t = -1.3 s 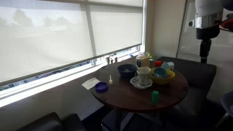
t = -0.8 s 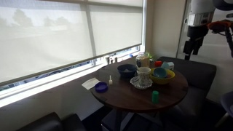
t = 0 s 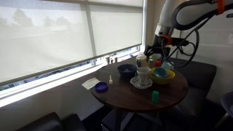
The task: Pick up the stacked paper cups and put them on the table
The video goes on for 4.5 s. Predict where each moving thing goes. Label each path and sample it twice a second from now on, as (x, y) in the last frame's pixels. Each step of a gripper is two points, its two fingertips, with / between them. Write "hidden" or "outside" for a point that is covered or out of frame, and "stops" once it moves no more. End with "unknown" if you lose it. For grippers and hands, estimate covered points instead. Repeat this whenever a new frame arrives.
stacked patterned paper cups: (144, 77) (144, 77) (143, 77) (138, 68) (151, 40) (167, 43) (168, 48) (165, 51) (161, 55) (158, 58)
gripper: (160, 62)/(147, 61) (156, 72)/(144, 72) (149, 75)/(144, 75) (143, 69)/(143, 69) (156, 38)/(155, 38) (176, 42)/(175, 42) (175, 49)/(175, 49) (171, 50)/(171, 50) (166, 53)/(166, 53) (164, 56)/(163, 56)

